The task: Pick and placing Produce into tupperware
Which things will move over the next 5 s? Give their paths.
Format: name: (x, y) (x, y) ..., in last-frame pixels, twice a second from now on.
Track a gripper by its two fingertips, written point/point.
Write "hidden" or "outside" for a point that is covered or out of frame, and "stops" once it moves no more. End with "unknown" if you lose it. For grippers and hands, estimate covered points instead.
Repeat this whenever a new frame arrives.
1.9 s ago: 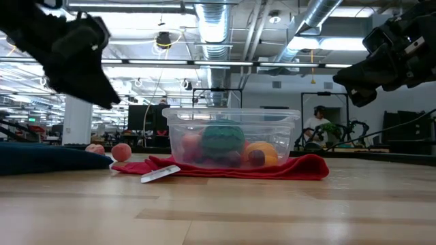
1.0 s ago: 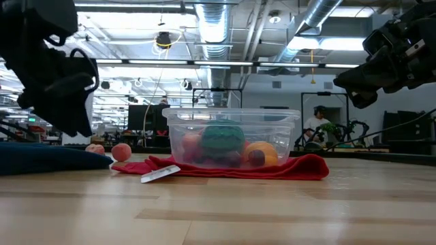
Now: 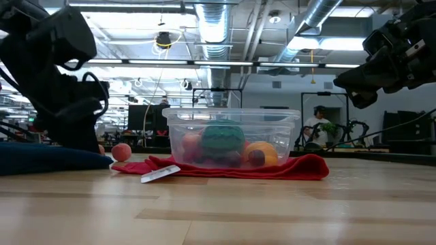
pink toy peach: (95, 152) (99, 152) (99, 153) (99, 153) (102, 151) (118, 134) (144, 111) (170, 93) (192, 96) (189, 138) (194, 154)
robot's left gripper: (88, 156)/(98, 158) (92, 156)/(101, 158) (98, 152)/(108, 154) (98, 152)/(107, 154) (100, 153)/(105, 153) (120, 132)/(124, 132) (159, 88)/(159, 86) (179, 91)/(178, 88) (200, 99)/(198, 97) (200, 98)/(198, 95) (186, 102)/(187, 101)

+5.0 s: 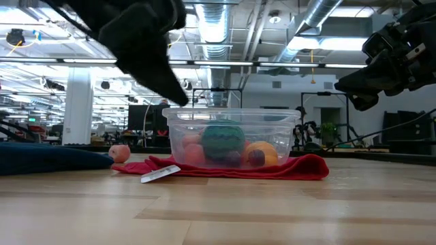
pink toy peach: (119, 154) (119, 154) (119, 154) (119, 154) (119, 154) (119, 154) (119, 154) (119, 154) (120, 152) (129, 143) (149, 120)
robot's left gripper: (186, 102)/(187, 101) (133, 92)/(140, 93) (100, 105)/(102, 104) (106, 120)/(110, 112) (113, 131)/(121, 123) (117, 144)/(126, 137) (118, 156)/(128, 150) (120, 157)/(128, 152) (124, 162)/(130, 159) (134, 152)/(139, 149) (156, 122)/(161, 118)

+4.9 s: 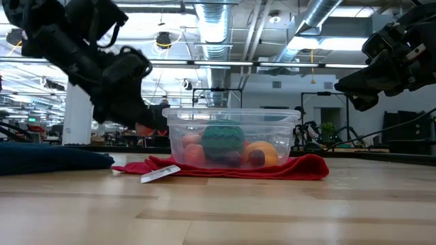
pink toy peach: (144, 127) (168, 93) (193, 98) (211, 100) (191, 131) (185, 138) stops
robot's left gripper: (152, 132)/(156, 128) (176, 98)/(178, 92) (207, 101)/(208, 95) (223, 95)/(223, 88) (225, 104)/(226, 93) (174, 82)/(178, 76) (159, 113)/(170, 104) (159, 133)/(173, 125) (171, 147)/(184, 139) (171, 146)/(184, 140) (164, 147)/(175, 143)

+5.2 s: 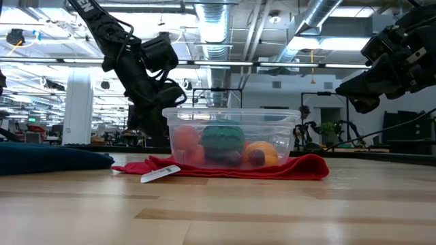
red toy fruit: hidden hidden hidden hidden hidden hidden hidden (197, 93) (204, 102) (208, 117) (202, 125)
robot's left gripper: (166, 145)/(176, 141) (170, 147)/(180, 145) (174, 153)/(183, 151) (175, 154)/(184, 152) (175, 154)/(181, 153) (175, 154)/(179, 154) (181, 134)/(184, 133) (196, 100)/(196, 97) (206, 108)/(206, 105) (211, 107)/(212, 102) (213, 98)/(222, 90)

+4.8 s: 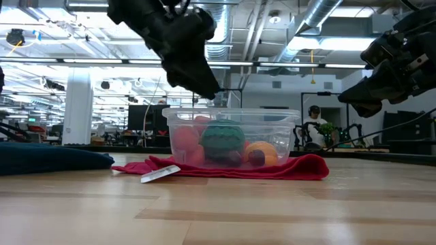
robot's left gripper: (214, 97)/(217, 92) (224, 81)/(234, 72) (224, 81)/(236, 70) (223, 70)/(237, 59) (199, 71)/(207, 77) (206, 75)/(211, 80) (192, 72)/(195, 77) (199, 74)/(201, 74) (199, 108)/(201, 105) (201, 106)/(205, 103) (207, 99)/(209, 94)

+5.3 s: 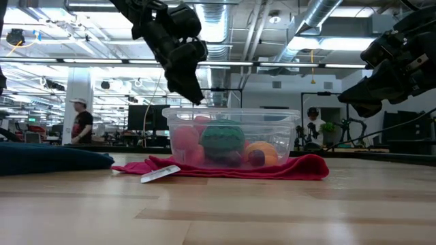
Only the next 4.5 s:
robot's left gripper: (198, 104)/(200, 100) (198, 104)/(200, 98) (204, 117)/(205, 110) (215, 131)/(213, 126) (216, 134)/(214, 133) (220, 136)/(220, 138) (222, 138)/(224, 140) (222, 144)/(225, 147) (218, 145)/(219, 149) (217, 142)/(212, 144)

